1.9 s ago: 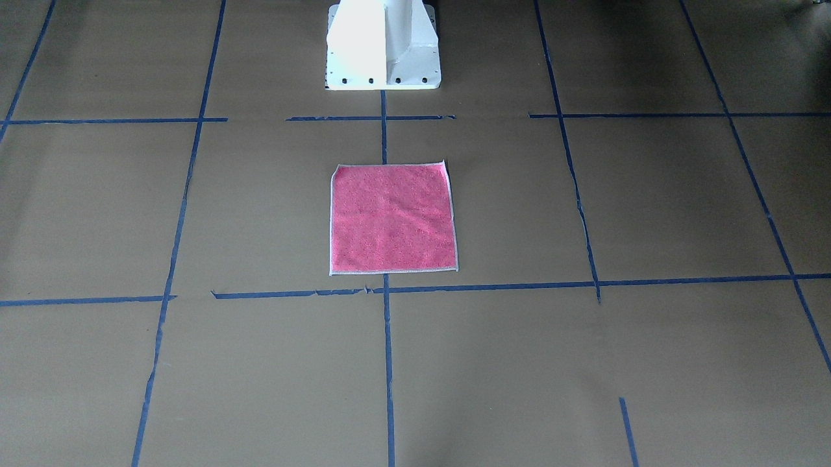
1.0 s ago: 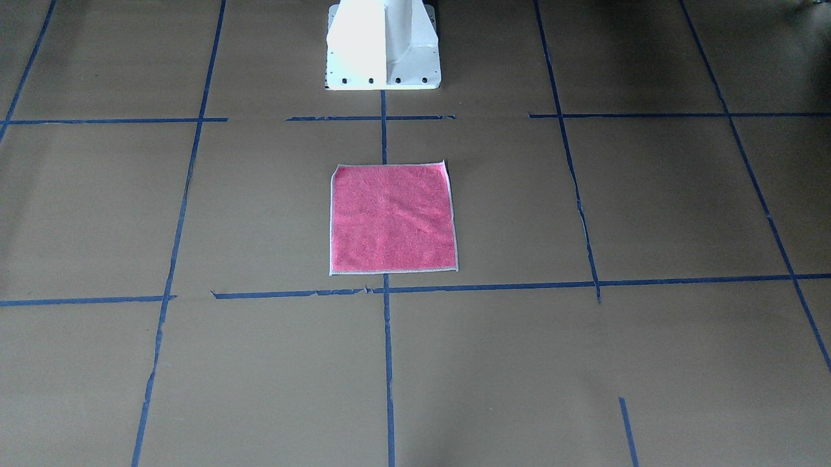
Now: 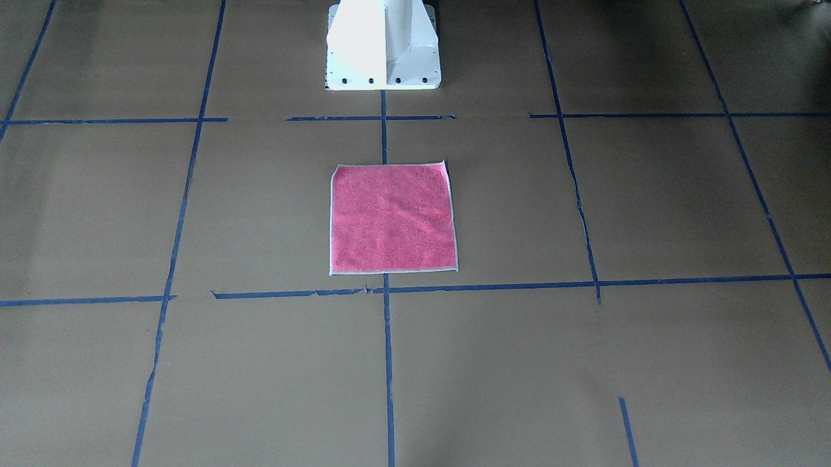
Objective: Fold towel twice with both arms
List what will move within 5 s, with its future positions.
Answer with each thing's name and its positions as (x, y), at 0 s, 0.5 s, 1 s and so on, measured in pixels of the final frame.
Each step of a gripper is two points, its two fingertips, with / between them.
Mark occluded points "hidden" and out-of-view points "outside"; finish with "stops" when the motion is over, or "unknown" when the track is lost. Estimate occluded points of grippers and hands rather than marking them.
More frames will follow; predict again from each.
robot's left gripper: outside outside/(801, 181) (687, 184)/(643, 191) (554, 173)/(513, 187) (484, 169)/(447, 184) (460, 171)/(430, 184) (453, 173)/(431, 183) (451, 173)/(433, 181) (449, 173)/(434, 179) (445, 172)/(436, 176) (440, 172)/(439, 172)
robot's right gripper: outside outside outside (63, 245)/(15, 248) (124, 239)/(83, 237) (142, 236)/(101, 233) (143, 236)/(102, 233) (143, 237)/(101, 234) (142, 237)/(101, 234) (142, 237)/(101, 234) (150, 238)/(108, 235)

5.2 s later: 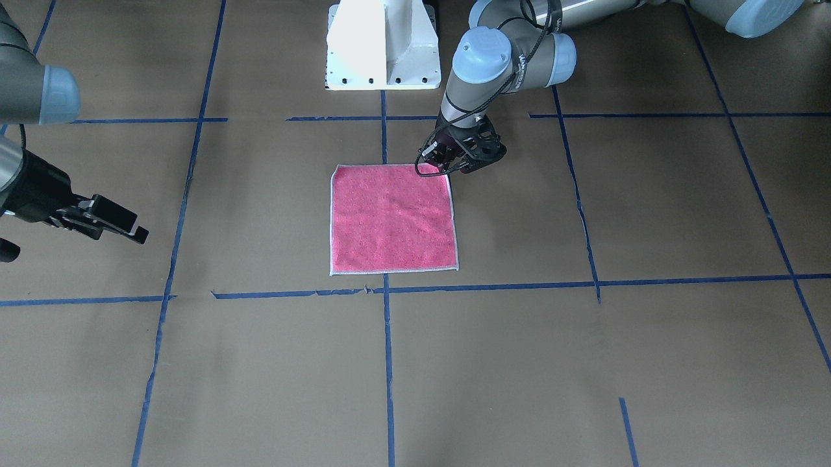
pink and grey towel: (392, 218) (392, 218) (392, 218) (392, 218) (392, 218) (392, 218) (392, 217) (392, 217) (392, 219) (392, 231) (391, 239)
robot's left gripper: (439, 171)/(439, 172) (438, 172)/(438, 172) (438, 172)/(437, 172) (437, 172)/(437, 172) (437, 172)/(436, 172) (437, 172)/(436, 172) (437, 172)/(436, 172) (435, 171)/(434, 171) (438, 181)/(438, 181) (446, 201)/(446, 201) (443, 215)/(443, 216)
robot's right gripper: (179, 237)/(137, 233) (293, 216)/(253, 208) (350, 189)/(313, 178) (362, 181)/(325, 169) (356, 180)/(324, 168) (345, 177)/(338, 174) (341, 175)/(341, 175) (342, 167)/(342, 167) (337, 176)/(337, 176) (332, 198)/(331, 197) (339, 224)/(339, 223)

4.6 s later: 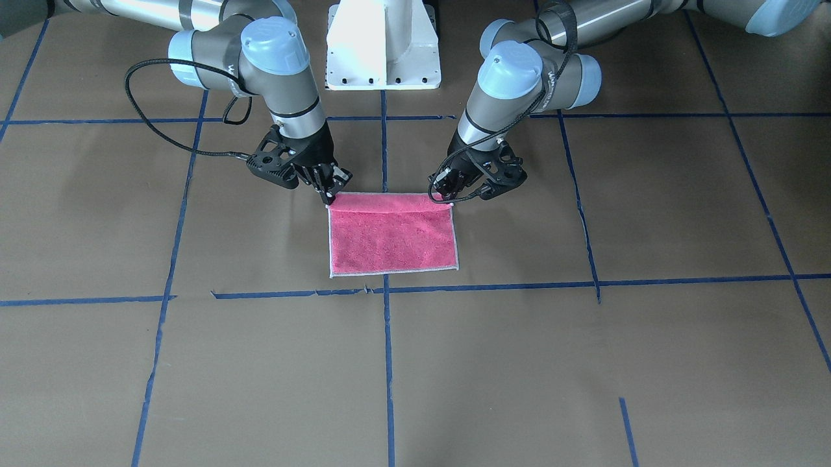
pink and grey towel: (392, 232) (390, 239) (389, 247) (387, 254) stops
robot's left gripper: (446, 202)/(446, 203) (444, 217)/(443, 217) (447, 235)/(447, 236) (470, 260)/(451, 271) (484, 263)/(449, 284) (454, 232)/(419, 252) (437, 215)/(413, 236) (436, 211)/(416, 230) (441, 214)/(425, 230) (439, 216)/(428, 227) (431, 219)/(430, 219)
robot's right gripper: (332, 201)/(332, 201) (339, 227)/(339, 227) (338, 253)/(338, 253) (330, 287)/(328, 285) (323, 313)/(285, 291) (294, 320)/(252, 297) (247, 318)/(202, 298) (224, 314)/(178, 297) (220, 315)/(174, 298) stops

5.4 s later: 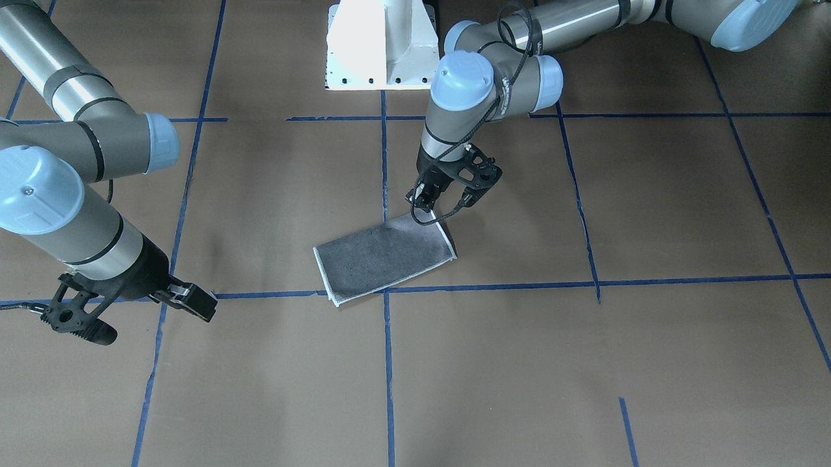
pink and grey towel: (386, 256) (373, 261) (360, 267) (349, 272) (345, 274) stops
robot's left gripper: (417, 208)/(417, 208) (373, 228)/(372, 228) (343, 257)/(342, 258) (317, 272)/(316, 272) (306, 279)/(305, 279) (303, 276)/(293, 282) (315, 267)/(276, 289) (372, 259)/(331, 284) (498, 219)/(455, 234) (673, 204)/(629, 212) outside/(810, 190)
robot's right gripper: (198, 312)/(152, 296) (142, 294)/(94, 284) (96, 289)/(46, 283) (91, 289)/(41, 282) (90, 289)/(40, 283) (91, 290)/(41, 283) (89, 290)/(39, 283) (69, 291)/(16, 287) outside outside outside

